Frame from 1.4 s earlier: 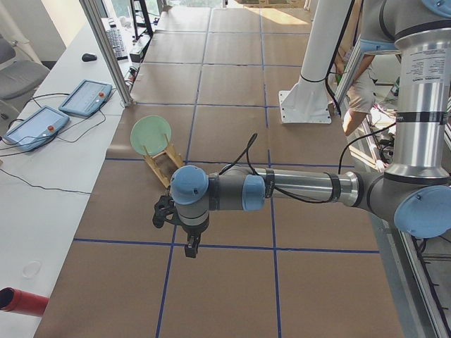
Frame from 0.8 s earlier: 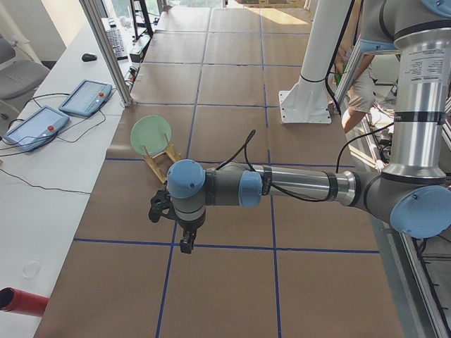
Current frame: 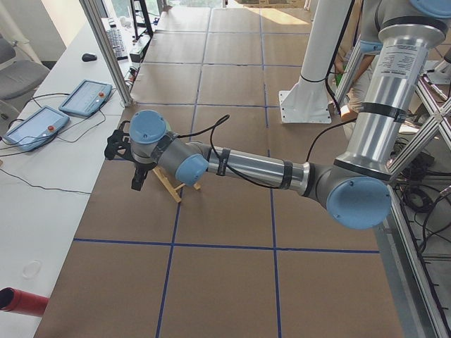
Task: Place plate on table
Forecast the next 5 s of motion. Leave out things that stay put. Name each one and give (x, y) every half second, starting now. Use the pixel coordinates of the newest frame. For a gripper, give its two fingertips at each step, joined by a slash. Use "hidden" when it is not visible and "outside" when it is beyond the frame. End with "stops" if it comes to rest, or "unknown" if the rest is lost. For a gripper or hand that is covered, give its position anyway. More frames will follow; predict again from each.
light green plate: (151, 136) (151, 136) (151, 136) (151, 136) (151, 134) (149, 121) (147, 109) (177, 107) (200, 108) (211, 118) (223, 128)
robot's left gripper: (138, 189)/(148, 166) (151, 152)/(150, 129) (147, 132)/(136, 112) (147, 130)/(137, 116) (143, 124)/(140, 119) (139, 114)/(139, 114) (139, 90)/(138, 90) (163, 82)/(163, 82) (197, 97)/(196, 97) (216, 114)/(216, 114) (222, 117)/(220, 113)

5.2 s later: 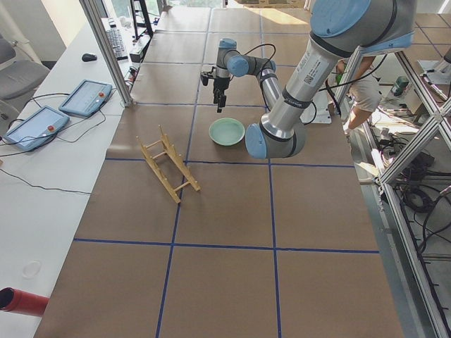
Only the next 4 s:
robot's left gripper: (219, 113)/(216, 106) (185, 116)/(189, 104) (159, 176)/(172, 160) (187, 250)/(198, 226) (196, 265)/(204, 238) (193, 262)/(201, 235) (190, 259)/(199, 233) stops

